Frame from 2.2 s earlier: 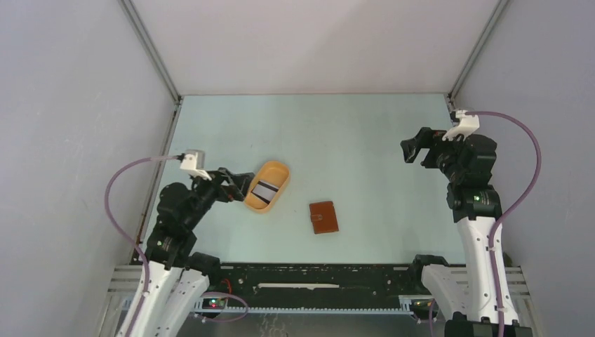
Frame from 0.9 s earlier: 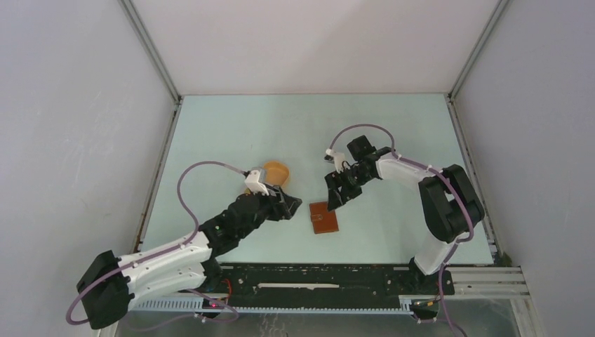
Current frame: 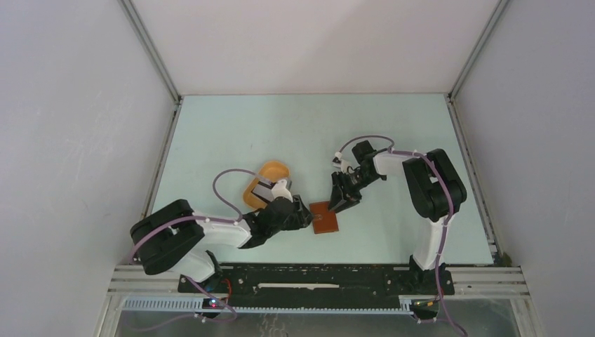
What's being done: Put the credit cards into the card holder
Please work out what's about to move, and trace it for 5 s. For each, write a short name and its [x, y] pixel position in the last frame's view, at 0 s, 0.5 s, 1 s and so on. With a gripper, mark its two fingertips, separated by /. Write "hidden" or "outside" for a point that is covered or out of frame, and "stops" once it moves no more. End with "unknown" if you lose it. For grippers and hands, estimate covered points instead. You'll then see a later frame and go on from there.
brown leather card holder: [324, 217] [325, 217] [329, 213] [329, 208] [326, 203] [327, 196] stops
robot's left gripper: [305, 217]/[313, 216] [315, 216]/[315, 216] [318, 208]/[318, 208] [317, 205]/[317, 205] [298, 195]/[303, 198] [308, 199]/[317, 201] [315, 193]/[327, 195] [318, 193]/[327, 194] [320, 192]/[326, 193] [318, 191]/[321, 192] [306, 190]/[306, 190]
robot's right gripper: [328, 210]/[335, 212] [326, 210]/[333, 212] [327, 205]/[334, 205] [327, 205]/[328, 203] [328, 196]/[328, 196] stops

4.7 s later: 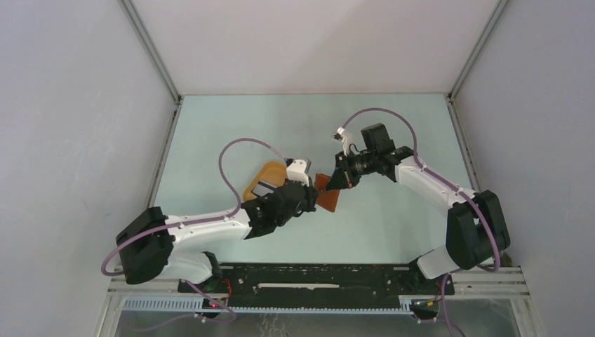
brown leather card holder: [325, 193] [326, 198] [333, 206] [335, 216] [335, 220] [335, 220] [335, 221] [335, 223] [335, 225] [335, 225] [330, 213]
robot's left gripper: [317, 191]/[317, 191] [302, 192]/[302, 192] [285, 197]/[299, 204] [303, 213]/[315, 229] [314, 213]/[326, 229] [315, 211]/[327, 223] [309, 211]/[319, 218] [310, 212]/[319, 221] [316, 214]/[323, 222] [322, 223]/[322, 223] [321, 218]/[321, 218]
robot's right gripper: [326, 189]/[326, 189] [327, 194]/[327, 194] [332, 202]/[332, 202] [336, 217]/[336, 217] [336, 218]/[336, 218] [336, 218]/[336, 218] [335, 217]/[335, 217] [334, 220]/[334, 220] [334, 221]/[334, 221] [335, 222]/[334, 221] [336, 216]/[335, 197]

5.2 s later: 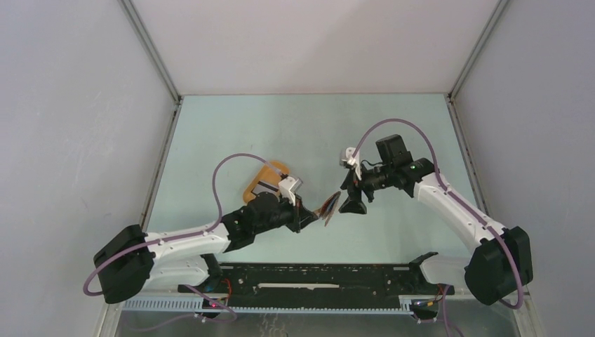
brown leather card holder: [328, 208] [316, 195] [321, 197] [322, 202] [327, 192] [335, 181] [329, 192] [325, 198] [326, 194] stops
robot's left gripper: [317, 216]/[317, 216] [317, 209]/[317, 209] [323, 204]/[323, 204] [323, 206]/[323, 206] [318, 207]/[321, 207] [302, 206]/[308, 206] [281, 201]/[291, 202] [285, 208]/[295, 210] [301, 207]/[309, 208] [309, 204]/[317, 206] [308, 204]/[317, 205]
robot's right gripper: [339, 210]/[340, 189] [334, 204]/[340, 189] [333, 199]/[340, 192] [328, 206]/[331, 202] [333, 199]/[333, 199] [342, 188]/[342, 188] [329, 220]/[332, 211] [329, 210]/[334, 202] [335, 190]/[338, 187] [338, 195]/[340, 193] [335, 189]/[339, 186]

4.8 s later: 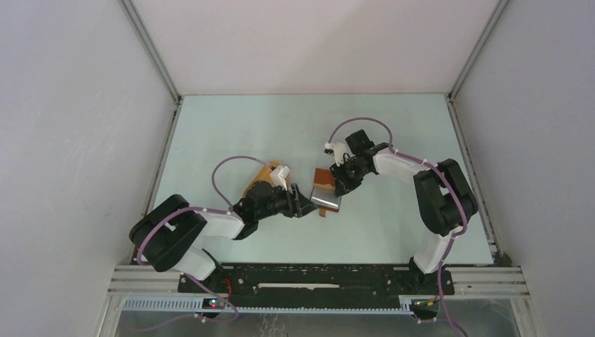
brown leather card holder: [326, 191] [327, 190] [327, 183] [331, 188] [326, 194] [324, 195] [325, 192] [325, 196] [322, 199] stops
robot's left gripper: [309, 204]/[317, 206] [311, 199]/[319, 201] [310, 198]/[319, 200] [302, 197]/[311, 199] [305, 204]/[315, 205] [307, 203]/[317, 203] [305, 204]/[316, 204] [304, 197]/[315, 198] [288, 185]/[301, 189] [255, 184]/[278, 187] [256, 184]/[273, 178]
robot's right gripper: [337, 195]/[340, 193] [335, 182]/[339, 179] [335, 188]/[339, 184] [331, 186]/[334, 183] [323, 198]/[325, 196] [325, 197]/[328, 195] [333, 193]/[337, 191] [328, 188]/[331, 186] [330, 185]/[332, 180] [328, 191]/[332, 168] [325, 199]/[330, 181]

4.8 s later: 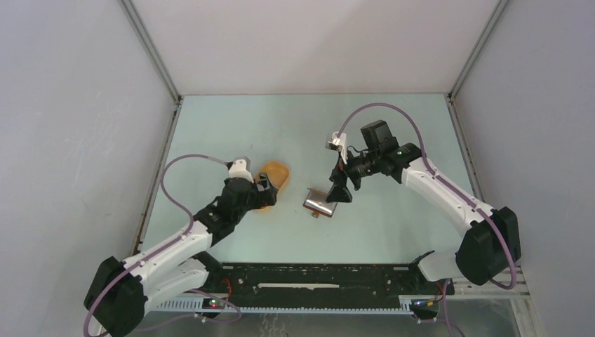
robot's left gripper: [254, 192]/[275, 189] [257, 181]/[275, 169] [252, 191]/[269, 179] [255, 192]/[271, 180] [256, 194]/[270, 183] [257, 192]/[268, 184] [256, 187]/[267, 179] [254, 185]/[266, 178] [256, 181]/[263, 177] [251, 181]/[260, 177] [244, 189]/[259, 184]
robot's right gripper: [325, 200]/[329, 181] [326, 198]/[331, 181] [326, 197]/[331, 183] [327, 196]/[332, 182] [328, 195]/[333, 181] [328, 196]/[334, 182] [327, 197]/[331, 185] [307, 201]/[310, 190] [285, 179]/[290, 175] [277, 174]/[283, 171] [269, 173]/[276, 167]

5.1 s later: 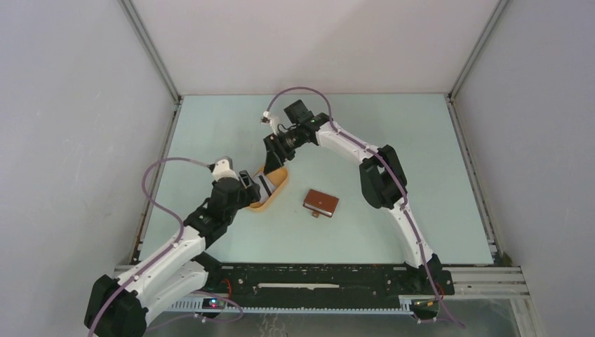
grey credit card with black stripe: [263, 187] [263, 189] [262, 191] [261, 193] [259, 194] [259, 195] [258, 196] stops
robot's left gripper: [242, 191]/[257, 186] [234, 191]/[249, 186] [231, 192]/[245, 187] [229, 194]/[244, 188] [229, 195]/[243, 190] [232, 202]/[246, 196] [237, 208]/[249, 202] [239, 207]/[246, 203] stops
robot's right gripper: [265, 174]/[271, 168] [261, 182]/[270, 174] [258, 189]/[267, 181] [256, 192]/[266, 183] [252, 194]/[261, 189] [255, 193]/[266, 186] [254, 196]/[263, 191] [252, 197]/[260, 195] [251, 196]/[257, 196] [253, 196]/[255, 196] [255, 202]/[260, 201]

